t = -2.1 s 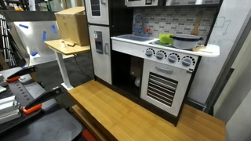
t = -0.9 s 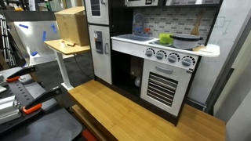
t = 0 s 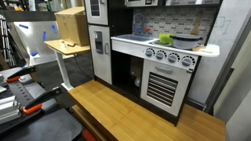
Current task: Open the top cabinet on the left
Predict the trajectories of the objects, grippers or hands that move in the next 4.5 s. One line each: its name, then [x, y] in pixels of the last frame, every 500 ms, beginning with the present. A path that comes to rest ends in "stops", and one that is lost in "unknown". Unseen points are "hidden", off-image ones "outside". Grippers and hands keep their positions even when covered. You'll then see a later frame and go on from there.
gray cabinet door with window: [96, 10] [95, 10] [89, 11] [87, 11] [87, 11] [86, 11] [82, 10] [82, 10] [82, 10] [76, 10]

